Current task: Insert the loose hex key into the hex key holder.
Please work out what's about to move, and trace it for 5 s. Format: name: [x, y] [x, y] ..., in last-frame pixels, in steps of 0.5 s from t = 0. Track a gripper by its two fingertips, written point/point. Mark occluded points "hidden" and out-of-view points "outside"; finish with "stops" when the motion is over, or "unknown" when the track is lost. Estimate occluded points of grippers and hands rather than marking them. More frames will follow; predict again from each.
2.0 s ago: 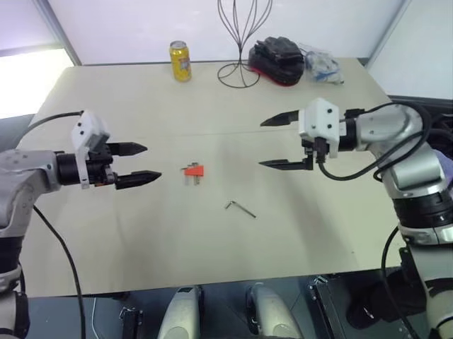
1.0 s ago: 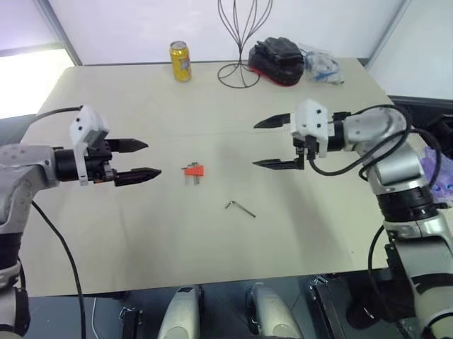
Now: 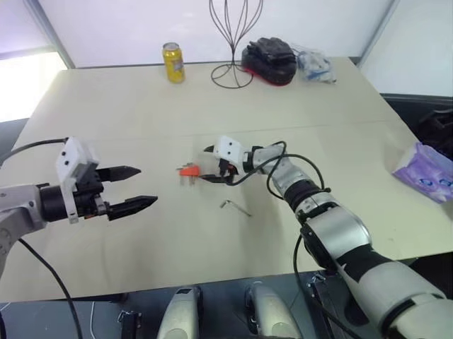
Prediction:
orange hex key holder: [189, 172] [188, 172] [187, 172] [185, 173] [184, 173] [181, 174] [182, 174] [183, 171] [194, 143] [198, 132] [196, 132]
left gripper: [141, 171]/[158, 198] [140, 170]/[159, 197] [138, 169]/[157, 195] [136, 169]/[155, 195] [128, 173]/[148, 198] [126, 174]/[147, 199] [127, 174]/[147, 199] [130, 169]/[150, 194] [154, 137]/[172, 161] [187, 119]/[202, 143] [194, 114]/[208, 139]
right gripper: [203, 150]/[197, 177] [200, 152]/[193, 178] [197, 153]/[190, 179] [201, 153]/[193, 178] [199, 155]/[191, 179] [190, 159]/[181, 185] [191, 161]/[181, 183] [190, 166]/[186, 176] [200, 137]/[202, 149] [205, 124]/[207, 138] [204, 124]/[207, 138]

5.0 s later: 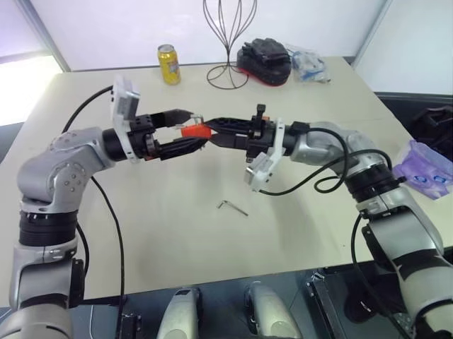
orange hex key holder: [196, 132] [198, 132] [199, 131] [200, 131] [198, 132] [190, 134] [189, 135] [194, 132] [205, 124] [210, 109] [212, 111]
silver L-shaped hex key: [233, 207] [234, 207] [235, 207] [236, 207] [235, 207] [237, 207] [240, 197] [251, 139] [258, 52] [226, 70] [224, 69]
left gripper: [194, 114]/[208, 139] [200, 126]/[205, 129] [201, 126]/[205, 129] [202, 127]/[207, 130] [199, 128]/[205, 132] [191, 131]/[196, 134] [190, 132]/[195, 135] [195, 129]/[200, 133] [206, 120]/[211, 123] [211, 107]/[216, 110] [213, 108]/[218, 111]
right gripper: [204, 124]/[207, 138] [204, 122]/[207, 137] [205, 121]/[207, 136] [216, 122]/[218, 155] [242, 167]/[235, 195] [234, 187]/[227, 208] [232, 187]/[231, 192] [245, 127]/[242, 129] [260, 25]/[255, 26] [224, 40]/[219, 43] [222, 38]/[217, 41]

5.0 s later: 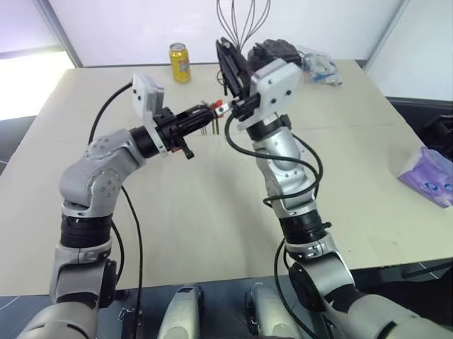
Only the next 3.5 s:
orange hex key holder: [212, 111] [214, 111] [213, 109] [211, 106] [216, 113] [243, 158] [253, 184] [245, 185]
silver L-shaped hex key: [224, 69] [217, 74] [216, 74] [216, 75] [224, 114] [251, 162] [260, 187] [252, 186]
left gripper: [213, 108]/[218, 111] [215, 108]/[220, 111] [213, 107]/[218, 109] [211, 103]/[216, 106] [216, 109]/[221, 111] [243, 153]/[248, 156] [253, 179]/[258, 181] [210, 162]/[228, 168]
right gripper: [222, 38]/[217, 41] [214, 43]/[209, 46] [214, 44]/[208, 47] [213, 44]/[207, 47] [241, 60]/[206, 89] [320, 104]/[287, 133] [321, 109]/[287, 138] [314, 113]/[283, 143]

